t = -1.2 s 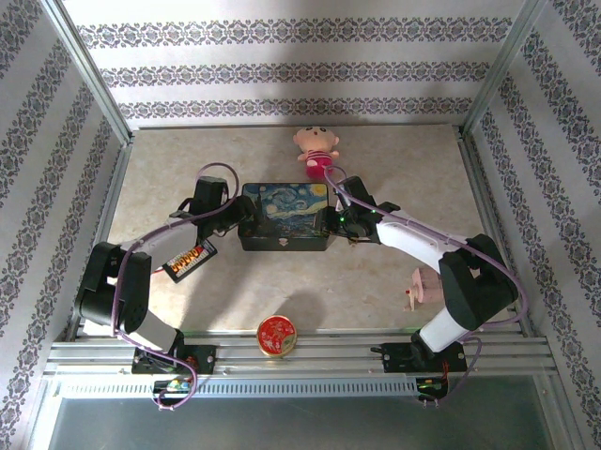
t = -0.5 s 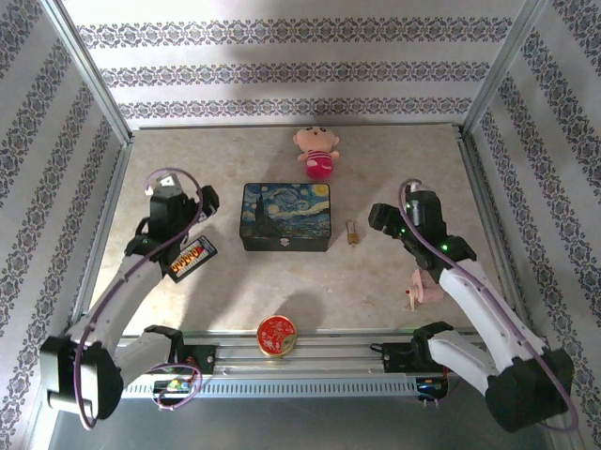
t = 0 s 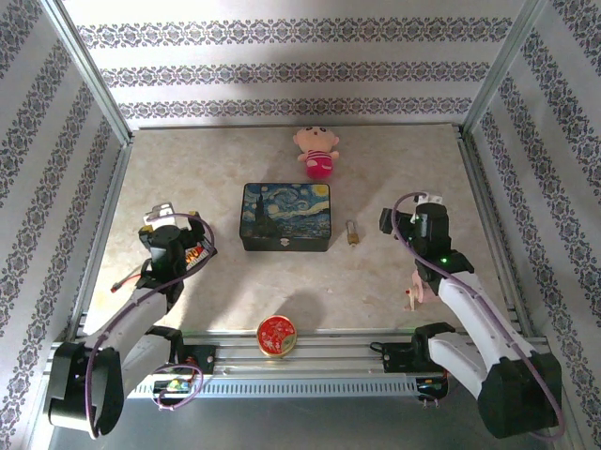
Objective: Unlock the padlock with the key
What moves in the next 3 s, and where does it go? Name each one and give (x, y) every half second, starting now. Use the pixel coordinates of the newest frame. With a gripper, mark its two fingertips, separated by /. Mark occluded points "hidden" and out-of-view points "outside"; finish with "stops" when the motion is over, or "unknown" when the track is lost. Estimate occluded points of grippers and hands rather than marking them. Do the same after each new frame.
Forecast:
robot's left gripper: (155, 224)/(189, 214) (163, 218)/(197, 214) (184, 214)/(215, 216) (183, 205)/(213, 208) stops
robot's right gripper: (390, 211)/(423, 218) (388, 219)/(422, 219) (391, 216)/(426, 215) (384, 215)/(416, 212) (395, 202)/(427, 205) stops

